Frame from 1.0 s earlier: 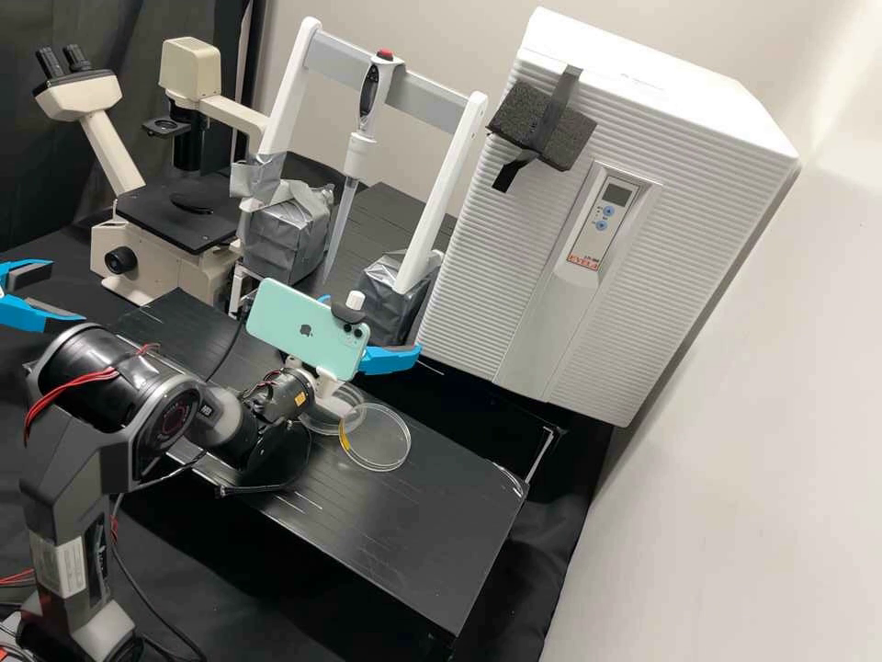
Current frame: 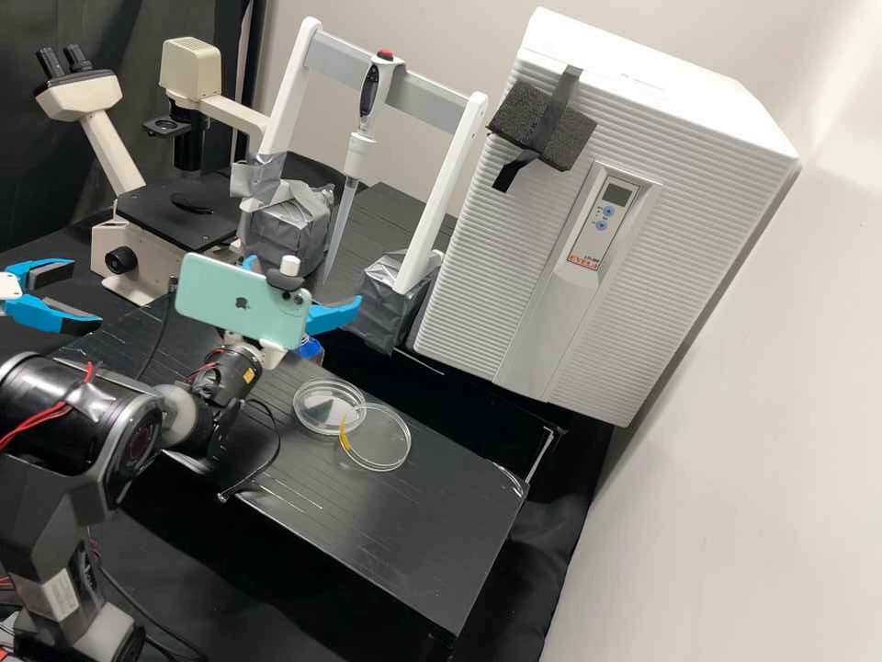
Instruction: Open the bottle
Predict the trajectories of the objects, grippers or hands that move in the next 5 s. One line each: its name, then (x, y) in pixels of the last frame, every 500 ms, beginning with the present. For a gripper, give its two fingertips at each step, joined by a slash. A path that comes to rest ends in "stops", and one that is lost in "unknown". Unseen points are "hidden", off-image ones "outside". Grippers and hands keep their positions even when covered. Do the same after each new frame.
robot's right gripper: (358, 302)/(244, 257) (339, 323)/(226, 281) (338, 336)/(228, 296) (312, 314)/(282, 303) (311, 314)/(281, 302) (306, 312)/(276, 301) (308, 312)/(277, 301) (315, 308)/(285, 295) (289, 306)/(255, 295) (263, 349)/(230, 338) (301, 368)/(179, 332)

